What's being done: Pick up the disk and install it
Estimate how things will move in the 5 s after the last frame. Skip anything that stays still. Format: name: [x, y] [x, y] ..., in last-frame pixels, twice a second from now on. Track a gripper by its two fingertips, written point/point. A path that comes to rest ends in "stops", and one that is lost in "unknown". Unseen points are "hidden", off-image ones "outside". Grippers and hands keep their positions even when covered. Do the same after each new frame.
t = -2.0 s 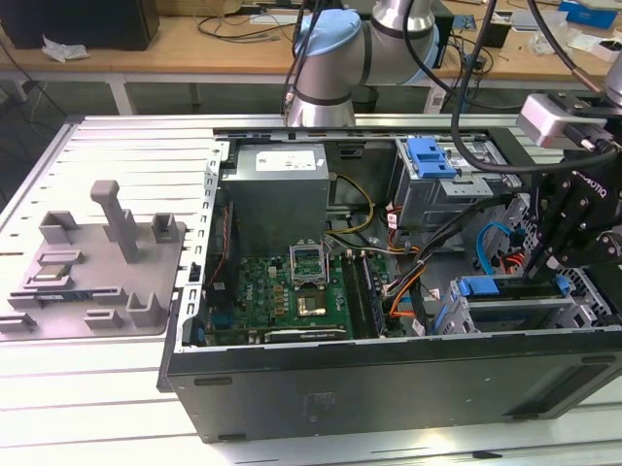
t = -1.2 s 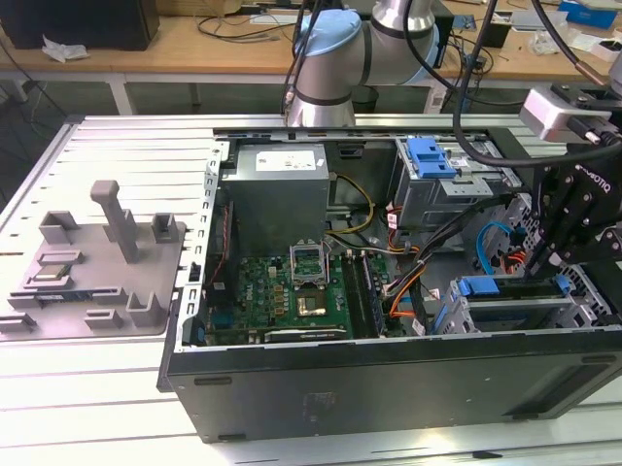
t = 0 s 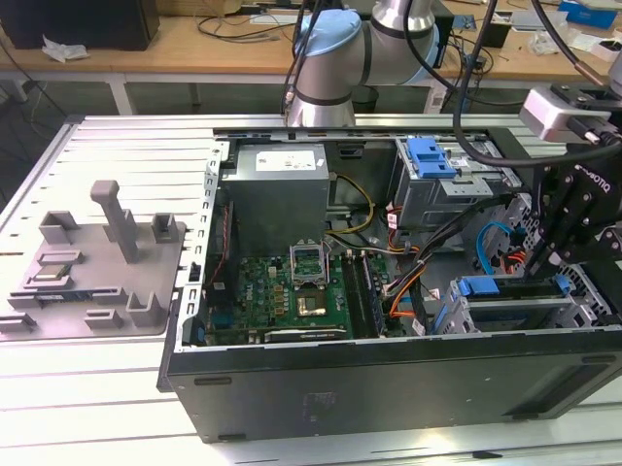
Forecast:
gripper: [537, 267]/[540, 272] [537, 268]/[540, 273] [536, 269]/[540, 274] [536, 269]/[539, 274] [535, 270]/[538, 275] [534, 271]/[538, 276] [534, 272]/[537, 277] [531, 275]/[534, 280] [528, 271]/[537, 285] [527, 264]/[542, 288] [528, 259]/[546, 287]

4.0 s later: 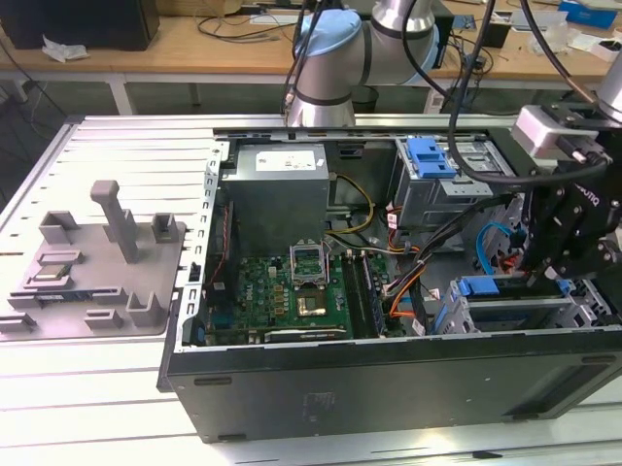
gripper: [528, 271]/[537, 285] [527, 264]/[542, 288] [528, 259]/[546, 287] [535, 248]/[555, 276] [544, 236]/[565, 264] [545, 234]/[566, 263] [545, 234]/[567, 262] [545, 234]/[567, 262] [545, 234]/[567, 262] [541, 227]/[562, 254] [543, 220]/[565, 243]

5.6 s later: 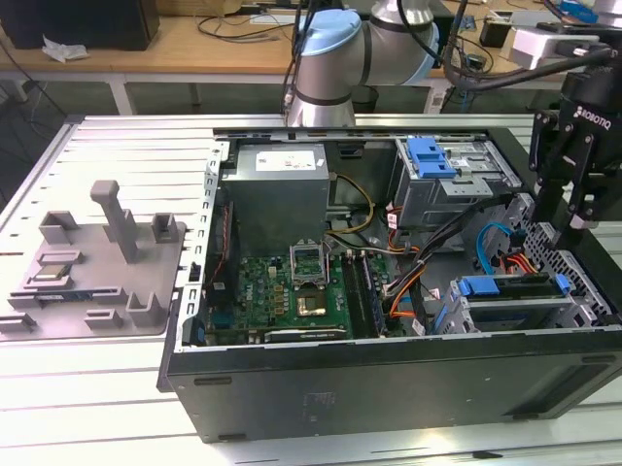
gripper: [540, 221]/[563, 244] [538, 221]/[560, 242] [532, 220]/[555, 240] [524, 219]/[546, 239] [519, 221]/[540, 241] [518, 221]/[540, 241] stops

